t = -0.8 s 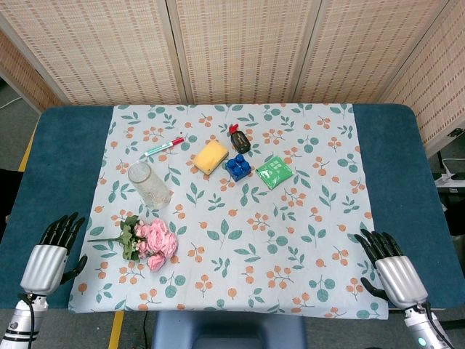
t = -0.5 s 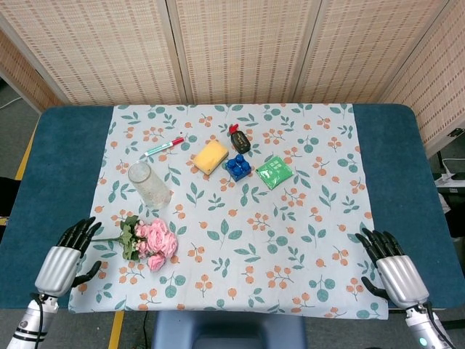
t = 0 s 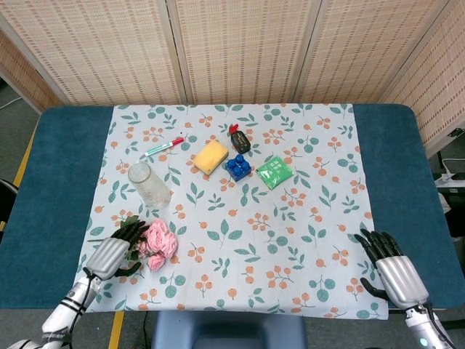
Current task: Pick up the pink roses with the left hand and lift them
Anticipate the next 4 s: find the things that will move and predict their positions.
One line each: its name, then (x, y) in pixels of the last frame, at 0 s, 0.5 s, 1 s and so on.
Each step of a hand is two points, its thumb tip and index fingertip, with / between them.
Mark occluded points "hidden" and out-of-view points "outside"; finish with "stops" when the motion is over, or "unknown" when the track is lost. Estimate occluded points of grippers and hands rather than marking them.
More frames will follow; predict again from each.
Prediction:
pink rose bouquet: (146, 242) (146, 239) (143, 234) (98, 198) (104, 142) (115, 115) (130, 131) (146, 155) (137, 176)
left robot hand: (139, 263)/(148, 227) (146, 254)/(157, 217) (143, 239)/(145, 217) (99, 209)/(93, 190) (109, 160)/(102, 142) (119, 136)/(112, 118) (129, 151)/(122, 131) (139, 174)/(134, 130) (135, 200)/(121, 156)

